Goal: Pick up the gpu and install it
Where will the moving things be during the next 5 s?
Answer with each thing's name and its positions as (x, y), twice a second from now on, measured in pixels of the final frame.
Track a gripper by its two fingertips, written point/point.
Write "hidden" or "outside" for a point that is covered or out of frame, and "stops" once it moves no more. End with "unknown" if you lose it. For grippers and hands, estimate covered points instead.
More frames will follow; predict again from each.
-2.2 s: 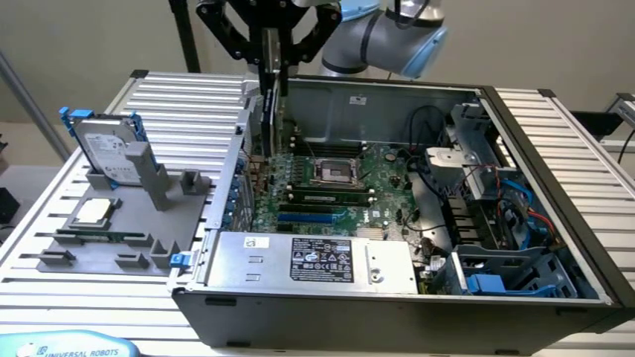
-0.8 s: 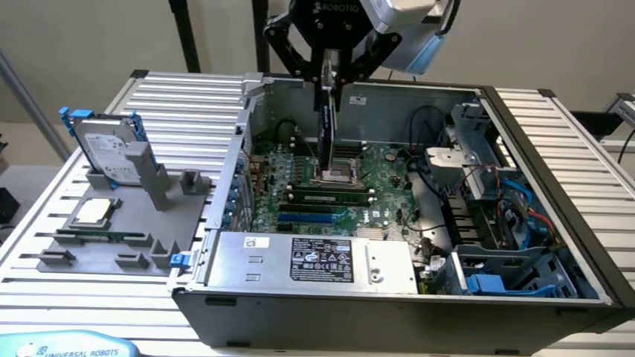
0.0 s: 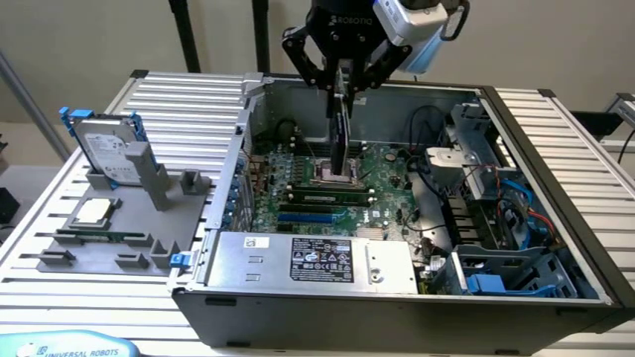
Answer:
black graphics card: (339, 130) (351, 135) (362, 140) (366, 142) (366, 142) (366, 142) (366, 142) (367, 143) (367, 145) stops
gripper: (345, 117)/(332, 116) (357, 121)/(344, 121) (370, 127)/(357, 127) (372, 130)/(359, 129) (372, 130)/(359, 129) (372, 130)/(359, 129) (372, 130)/(359, 129) (372, 130)/(359, 130) (372, 131)/(359, 132) (371, 133)/(359, 134) (370, 136)/(359, 138)

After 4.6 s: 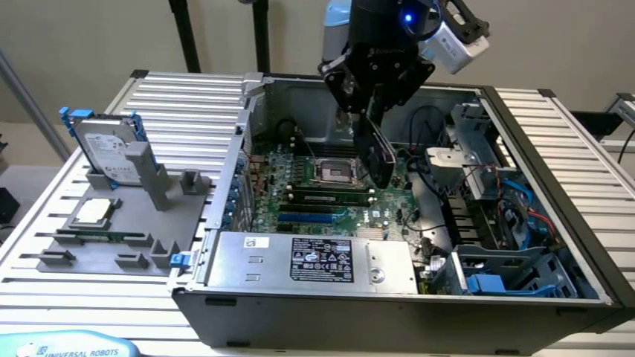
black graphics card: (367, 147) (366, 150) (366, 152) (365, 155) (365, 157) (364, 158) (363, 159) (362, 161) stops
gripper: (371, 133)/(359, 135) (370, 137)/(359, 139) (369, 140)/(358, 143) (368, 143)/(358, 147) (367, 146)/(358, 151) (366, 149)/(358, 154) (365, 151)/(358, 157) (364, 154)/(358, 160) (363, 156)/(358, 162) stops

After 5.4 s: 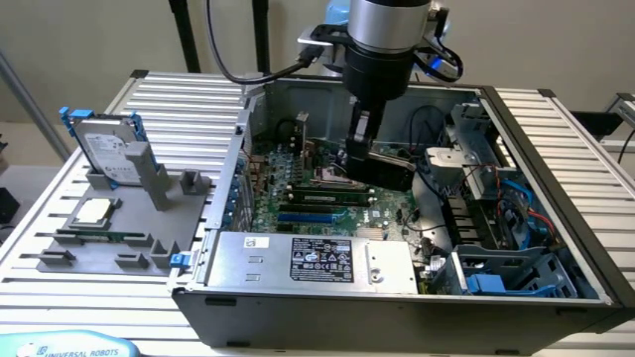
black graphics card: (357, 164) (356, 164) (355, 165) (354, 167) (348, 170) (342, 173) (336, 176) (331, 179) (325, 183) (320, 186) (314, 189)
gripper: (360, 161)/(357, 168) (359, 161)/(358, 169) (358, 162)/(358, 170) (355, 164)/(355, 172) (349, 167)/(348, 175) (344, 170)/(343, 178) (338, 173)/(337, 182) (333, 177)/(332, 185) (328, 180)/(327, 189) (323, 183)/(322, 192) (319, 188)/(318, 196)

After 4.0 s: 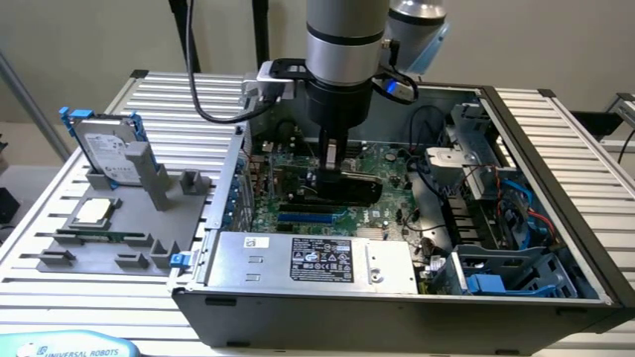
black graphics card: (325, 183) (320, 186) (314, 189) (309, 191) (304, 194) (304, 195) (304, 197) stops
gripper: (328, 180)/(327, 189) (323, 183)/(322, 192) (319, 188)/(318, 196) (313, 191)/(312, 200) (308, 192)/(307, 201) (308, 193)/(307, 202) stops

